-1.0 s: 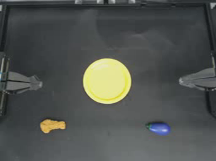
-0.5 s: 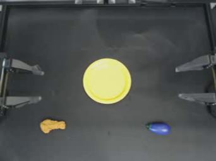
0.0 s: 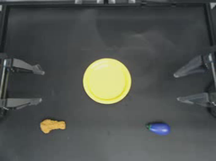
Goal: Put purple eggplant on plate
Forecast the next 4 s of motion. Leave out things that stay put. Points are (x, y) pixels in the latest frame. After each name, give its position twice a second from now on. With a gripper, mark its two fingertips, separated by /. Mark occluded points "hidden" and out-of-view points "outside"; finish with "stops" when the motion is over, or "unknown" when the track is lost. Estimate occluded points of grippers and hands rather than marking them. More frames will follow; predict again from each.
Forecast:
purple eggplant: (159, 129) (159, 129) (159, 129) (159, 129) (159, 129) (159, 129) (157, 129) (146, 117) (130, 92)
right gripper: (174, 76)/(178, 99) (170, 91)/(171, 116) (164, 105)/(164, 129) (161, 113)/(160, 135) (160, 118)/(159, 139) (158, 120)/(158, 138) (157, 123)/(158, 135) (149, 112)/(149, 123) (132, 86)/(133, 98)

